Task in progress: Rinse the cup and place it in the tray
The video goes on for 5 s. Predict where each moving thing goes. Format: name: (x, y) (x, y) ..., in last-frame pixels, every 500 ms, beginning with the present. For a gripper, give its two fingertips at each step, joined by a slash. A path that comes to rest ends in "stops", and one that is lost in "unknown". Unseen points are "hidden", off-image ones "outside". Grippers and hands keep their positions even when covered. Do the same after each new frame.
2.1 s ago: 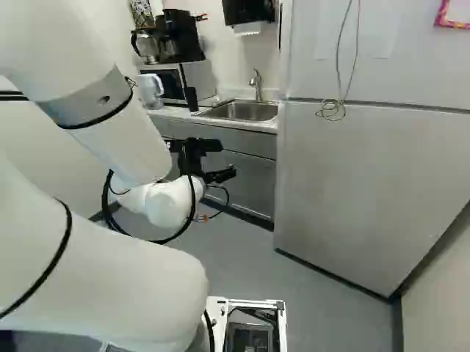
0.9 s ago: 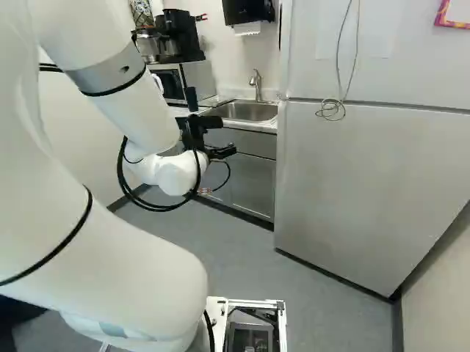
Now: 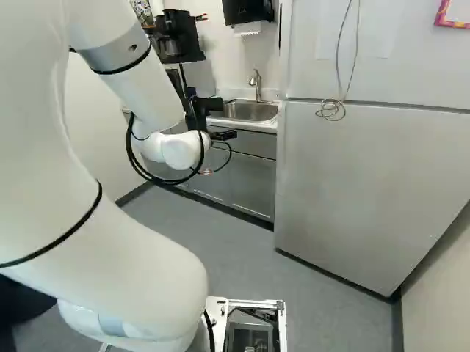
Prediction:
black two-finger gripper: (235, 133)/(201, 131) (235, 127)/(201, 125) (235, 122)/(201, 120) (235, 116)/(200, 114) (235, 109)/(200, 108) (235, 103)/(199, 101) (235, 95)/(198, 94) (235, 87)/(198, 86) (234, 79)/(197, 79) (234, 73)/(197, 73) (234, 72)/(197, 71)

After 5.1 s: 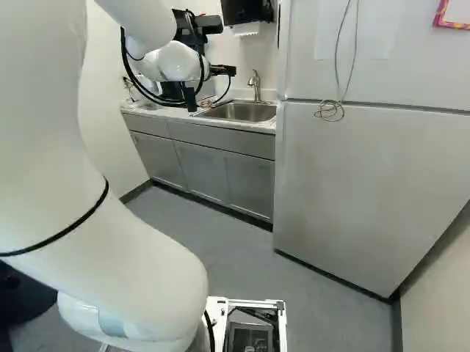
dark blue cup: (190, 100) (186, 101) (183, 104) (180, 107) (178, 110) (176, 114) (174, 116) (171, 118) (167, 120) (164, 123) (161, 125)
metal faucet lever: (256, 73) (254, 74) (255, 75) (256, 76) (257, 78) (260, 78) (262, 79) (263, 80) stops

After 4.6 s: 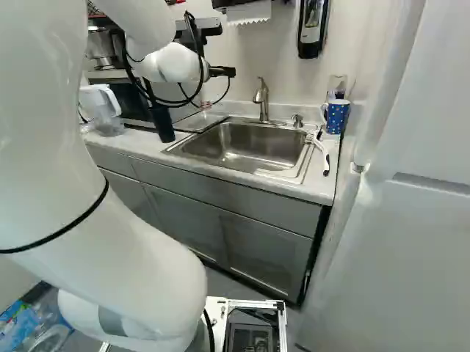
black two-finger gripper: (234, 72)/(197, 71) (234, 72)/(197, 71) (235, 72)/(197, 71) (236, 74)/(200, 73) (240, 77)/(205, 75) (244, 79)/(210, 77) (249, 81)/(216, 78) (253, 81)/(221, 78) (256, 81)/(225, 78) (258, 82)/(228, 79) (261, 82)/(231, 79)

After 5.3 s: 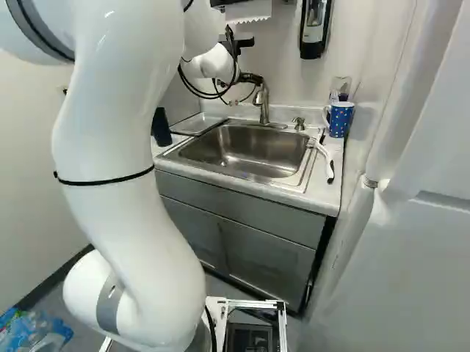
black two-finger gripper: (261, 81)/(232, 78) (264, 77)/(235, 75) (265, 73)/(237, 72) (261, 73)/(232, 72) (252, 76)/(221, 74) (248, 85)/(216, 82) (243, 94)/(210, 90) (240, 104)/(206, 100) (243, 117)/(208, 112) (250, 127)/(215, 122) (259, 129)/(224, 124)

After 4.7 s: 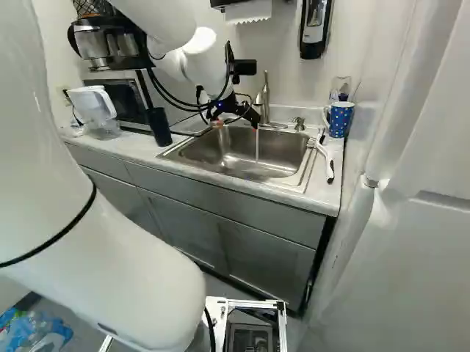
black two-finger gripper: (254, 128)/(220, 123) (262, 130)/(227, 125) (254, 130)/(219, 125) (246, 130)/(212, 125) (236, 129)/(202, 124) (224, 128)/(190, 123) (213, 126)/(179, 122) (200, 127)/(167, 123) (189, 128)/(156, 123) (184, 125)/(151, 121) (182, 122)/(148, 118)

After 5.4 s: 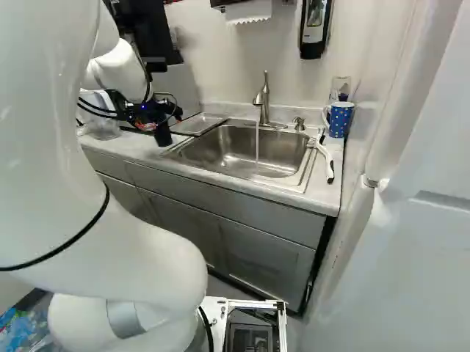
dark blue cup: (159, 127) (159, 127) (159, 127) (159, 127) (159, 127) (159, 127) (159, 127) (159, 127) (162, 122) (166, 117) (169, 111)
black two-finger gripper: (180, 119)/(146, 116) (181, 117)/(147, 114) (181, 116)/(148, 113) (182, 118)/(149, 116) (182, 120)/(150, 118) (183, 123)/(151, 121) (183, 124)/(152, 122) (175, 125)/(153, 123) (175, 121)/(156, 119) (178, 116)/(159, 114) (181, 111)/(162, 109)

